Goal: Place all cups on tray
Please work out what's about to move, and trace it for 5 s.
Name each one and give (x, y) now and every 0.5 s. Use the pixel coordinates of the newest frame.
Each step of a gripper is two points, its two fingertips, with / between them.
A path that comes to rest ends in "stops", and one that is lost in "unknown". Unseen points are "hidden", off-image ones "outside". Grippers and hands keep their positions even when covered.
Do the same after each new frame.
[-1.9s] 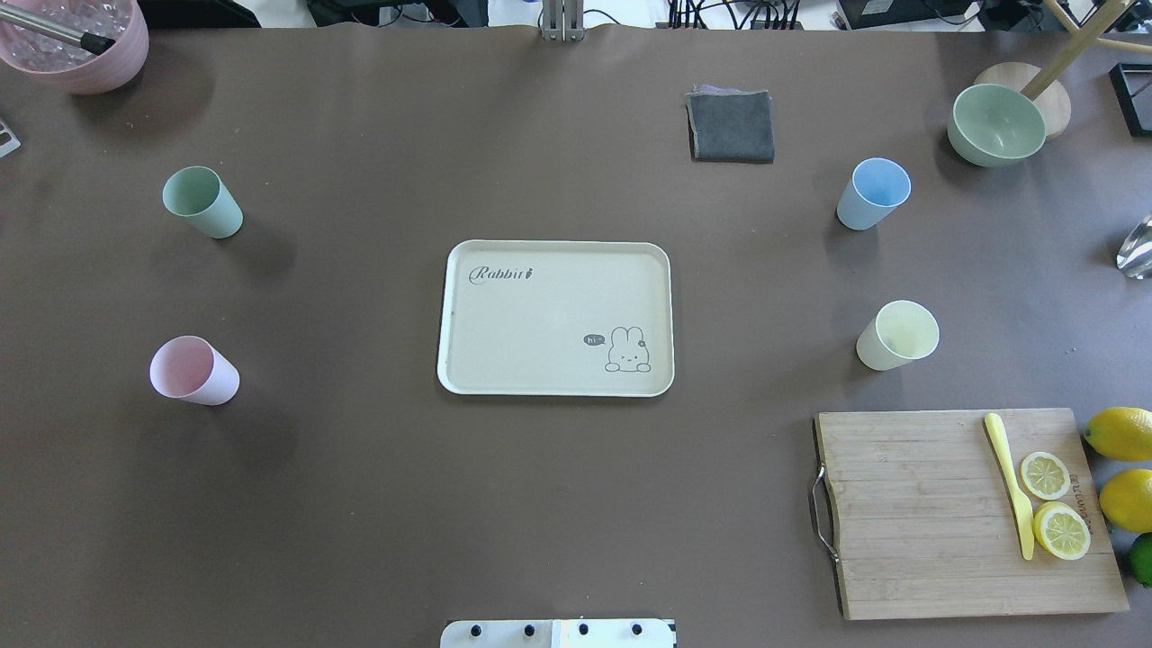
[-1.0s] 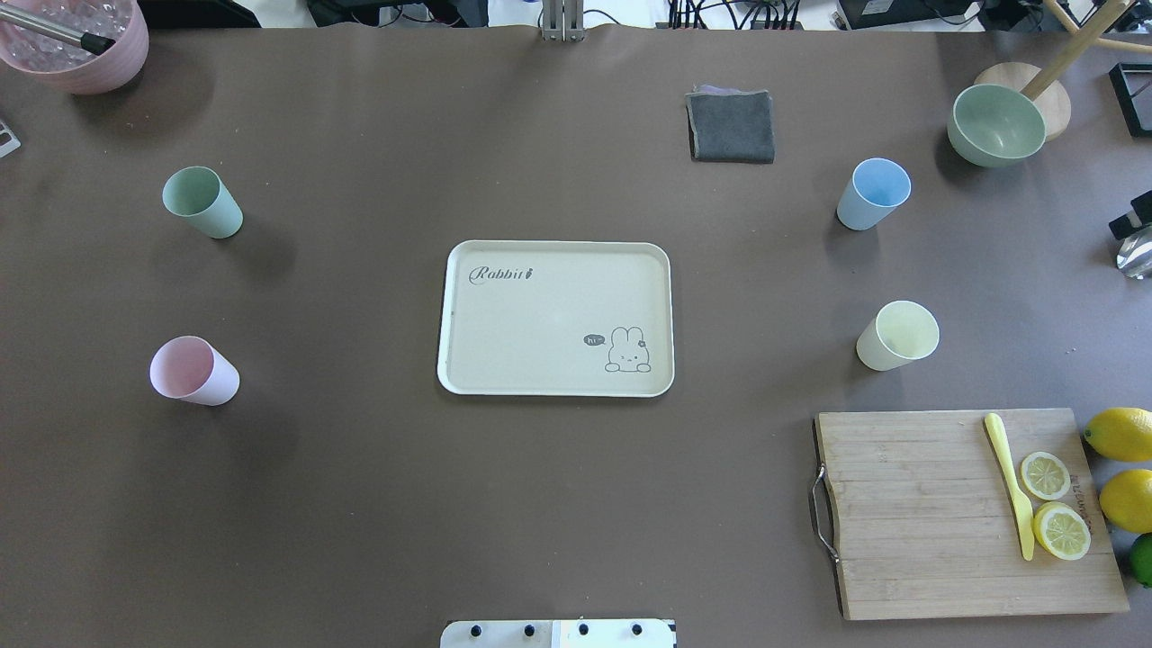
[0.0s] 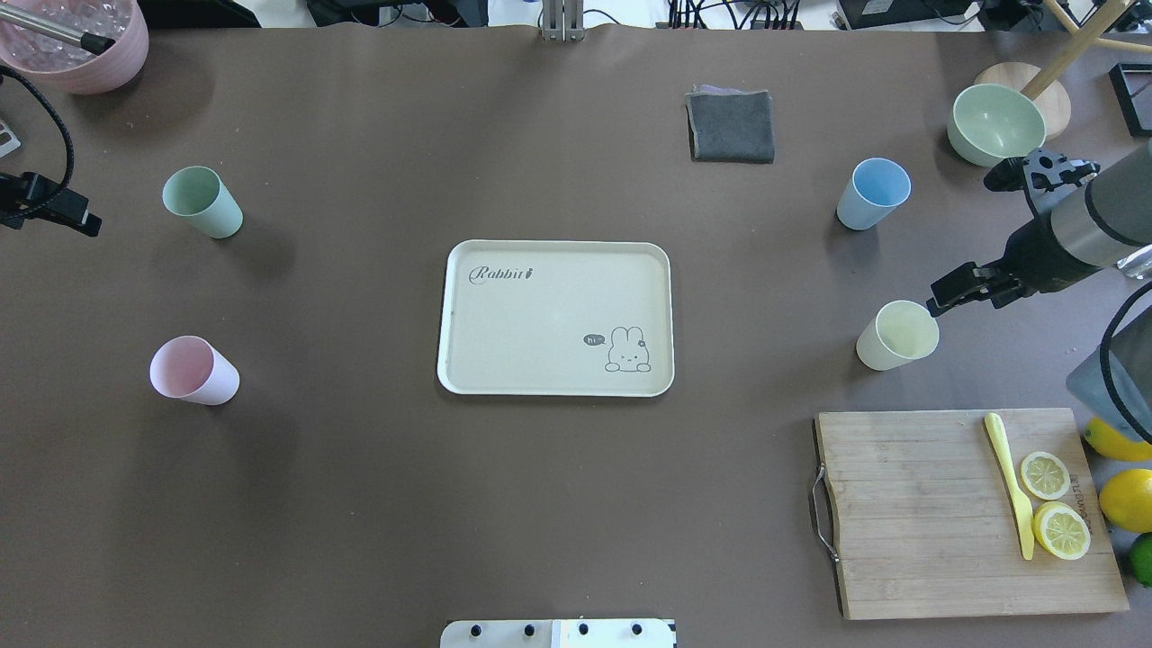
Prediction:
pale yellow cup: (896, 335) (879, 325) (861, 314) (806, 291) (740, 280) (702, 302) (665, 324) (643, 336) stops
pink cup: (194, 371) (194, 371) (194, 371) (194, 371) (213, 361) (257, 338) (300, 314) (363, 304) (452, 313) (482, 321) (490, 327)
robot's left gripper: (23, 221)/(94, 229) (28, 219)/(98, 226) (58, 254)/(127, 258) (99, 310)/(162, 317) (128, 350)/(180, 360) (161, 366)/(173, 369) (211, 342)/(213, 342) (345, 293)/(346, 293) (437, 309)/(439, 309) (458, 326)/(460, 326) (449, 323)/(488, 323)
robot's right gripper: (932, 307)/(990, 300) (914, 329)/(961, 323) (910, 323)/(912, 322) (835, 284)/(837, 284) (751, 269)/(753, 269) (697, 303)/(698, 303) (678, 327)/(680, 327) (663, 321)/(691, 324) (729, 240)/(792, 247) (850, 178)/(911, 178) (904, 171)/(962, 170)

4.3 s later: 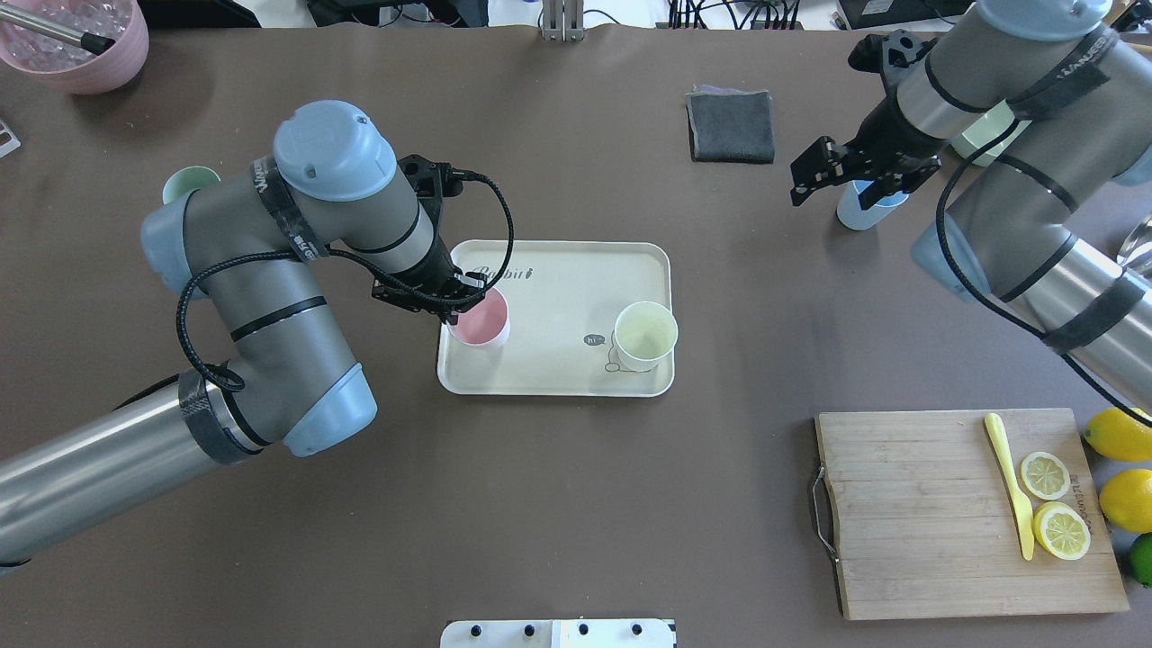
blue cup: (873, 193) (873, 193) (873, 193) (864, 193) (816, 191) (705, 188) (626, 246) (603, 275) stops
green cup: (202, 202) (202, 202) (202, 202) (202, 202) (202, 202) (202, 202) (202, 202) (203, 202) (214, 201) (309, 207) (436, 240)
robot's left gripper: (451, 318)/(452, 318) (460, 329)/(472, 329) (437, 319)/(495, 319) (399, 287)/(469, 286) (257, 193)/(327, 205) (108, 157)/(176, 182) (69, 144)/(134, 168) (133, 182)/(192, 197) (182, 206)/(209, 213) (251, 179)/(253, 179) (425, 252)/(427, 252)
robot's right gripper: (793, 202)/(856, 205) (893, 169)/(954, 168) (897, 182)/(950, 181) (876, 204)/(915, 203) (848, 186)/(850, 186) (728, 196)/(730, 197) (636, 268)/(638, 268) (629, 280)/(631, 281) (619, 247)/(660, 256) (647, 209)/(716, 227) (749, 207)/(817, 220)

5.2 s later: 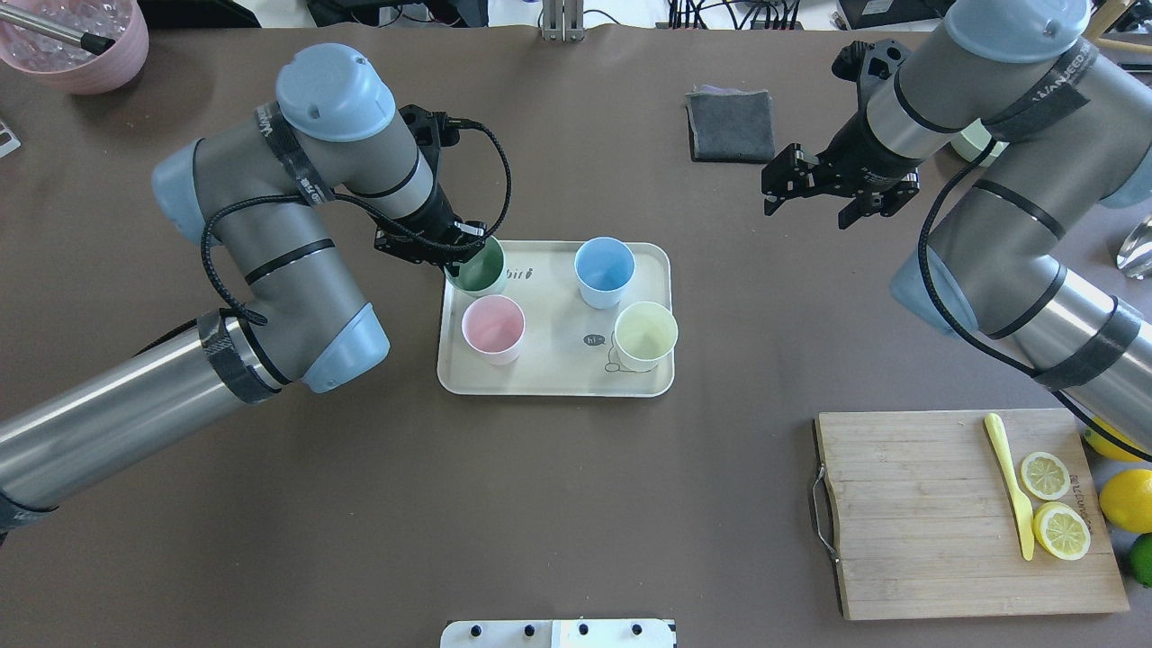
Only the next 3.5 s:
robot's left gripper: (451, 269)/(453, 269) (466, 267)/(469, 267) (386, 220)/(433, 222) (93, 140)/(165, 158) outside outside outside outside
robot's right gripper: (767, 210)/(834, 222) (770, 214)/(838, 225) (839, 200)/(907, 209) (1025, 194)/(1095, 193) outside outside stops

